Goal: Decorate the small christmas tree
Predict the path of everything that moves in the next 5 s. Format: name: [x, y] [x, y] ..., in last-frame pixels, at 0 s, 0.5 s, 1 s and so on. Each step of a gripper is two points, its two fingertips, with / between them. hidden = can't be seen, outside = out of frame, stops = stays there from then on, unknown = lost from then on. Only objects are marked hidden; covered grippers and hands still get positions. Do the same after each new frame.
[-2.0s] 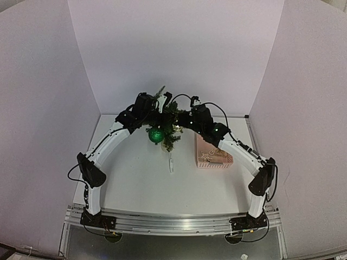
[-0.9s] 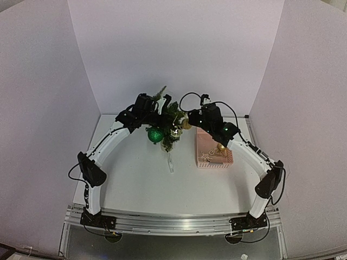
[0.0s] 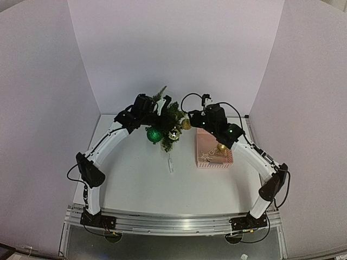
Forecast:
matte gold bauble: [221, 147] [221, 147] [221, 147] [221, 147] [221, 147] [221, 147] [221, 147] [220, 145] [221, 135] [218, 123] [209, 109]
left gripper: [175, 118]/[173, 124] [173, 118]/[171, 125] [150, 109]/[149, 113] [130, 104]/[129, 105] [119, 104]/[119, 105] [119, 104]/[119, 105] [119, 105]/[119, 106] [119, 105]/[119, 106] [120, 105]/[120, 106] [121, 105]/[121, 106] [121, 111]/[122, 114]
right gripper: [188, 113]/[188, 114] [190, 116]/[190, 117] [206, 129]/[211, 130] [215, 139]/[223, 140] [214, 143]/[225, 143] [215, 145]/[225, 145] [216, 147]/[226, 147] [216, 145]/[225, 145] [216, 135]/[225, 135] [213, 123]/[222, 125] [204, 108]/[210, 111]

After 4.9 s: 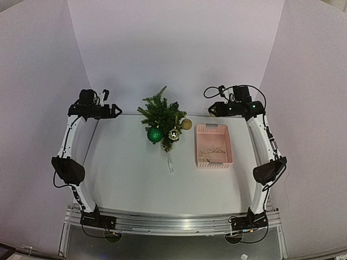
matte gold bauble: [214, 111] [193, 103] [172, 100] [158, 104] [155, 106] [152, 108] [151, 108] [150, 108] [148, 110] [140, 119] [136, 122]
left gripper: [122, 111]/[122, 113] [118, 112]/[123, 117] [123, 111]/[130, 121] [140, 108]/[143, 120] [140, 107]/[143, 117] [140, 107]/[143, 113] [141, 108]/[143, 113] [141, 108]/[142, 110] [139, 107]/[139, 108] [136, 106]/[136, 107] [136, 106]/[136, 108]
right gripper: [208, 110]/[215, 113] [189, 101]/[190, 104] [170, 97]/[167, 100] [154, 102]/[153, 105] [151, 104]/[149, 107] [148, 105]/[146, 108] [147, 106]/[145, 109] [147, 106]/[145, 109] [147, 106]/[146, 110] [151, 110]/[148, 116] [155, 111]/[152, 117]

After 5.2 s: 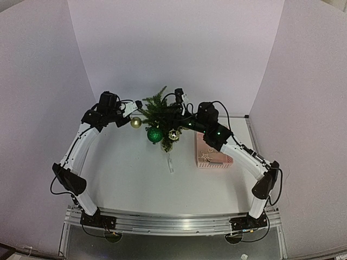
matte gold bauble: [136, 122] [135, 115] [137, 115] stops
right gripper: [157, 110]/[155, 116] [159, 110]/[157, 117] [165, 109]/[161, 116] [165, 110]/[162, 116] [164, 111]/[162, 116] [163, 113]/[163, 115] stops

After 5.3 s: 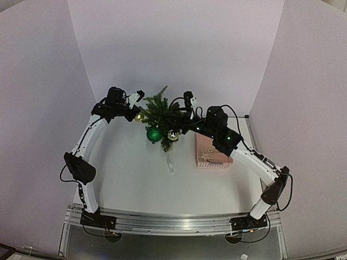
left gripper: [141, 109]/[141, 110] [141, 109]/[141, 111] [140, 109]/[142, 111] [140, 108]/[143, 112] [139, 107]/[144, 113] [141, 110]/[145, 118] [142, 111]/[146, 121] [143, 112]/[147, 122] [142, 112]/[146, 122] [142, 112]/[146, 122] [140, 109]/[145, 119]

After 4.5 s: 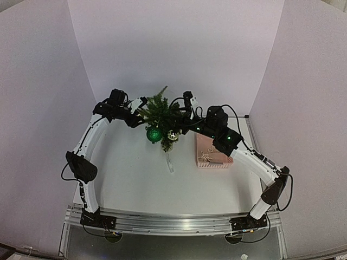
left gripper: [142, 112]/[146, 122] [139, 109]/[145, 119] [138, 109]/[144, 118] [137, 108]/[144, 117] [134, 106]/[141, 115] [129, 103]/[138, 113] [124, 109]/[130, 116] [120, 118]/[122, 121] [118, 121]/[119, 123] stops
right gripper: [163, 115]/[162, 116] [163, 115]/[162, 116] [163, 115]/[162, 116] [163, 115]/[162, 116] [169, 114]/[168, 115] [182, 111]/[180, 113] [196, 123]/[197, 125] [211, 140]/[216, 142] [218, 147]/[223, 149] [212, 146]/[217, 148] [209, 146]/[213, 148]

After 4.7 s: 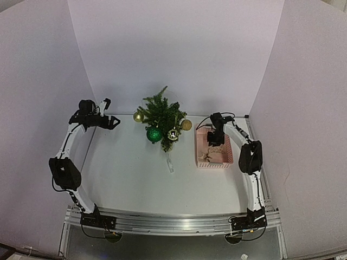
gold Merry Christmas sign: [216, 150] [216, 150] [216, 150] [216, 150] [216, 149] [215, 148] [213, 147] [208, 141] [208, 136] [214, 121] [217, 102]
left gripper: [120, 121]/[120, 122] [120, 120]/[120, 122] [120, 120]/[120, 121] [120, 119]/[120, 121] [120, 119]/[120, 120] [120, 118]/[120, 119] [120, 118]/[120, 119] [120, 117]/[120, 119] [118, 116]/[120, 118] [112, 111]/[121, 118] [124, 109]/[132, 121]
right gripper: [209, 145]/[214, 147] [209, 147]/[213, 148] [208, 149]/[211, 150] [208, 151]/[210, 151] [208, 150]/[210, 150] [207, 148]/[209, 148] [208, 145]/[209, 145] [209, 136]/[210, 136] [211, 131]/[212, 131] [219, 116]/[220, 117] [228, 103]/[228, 104]

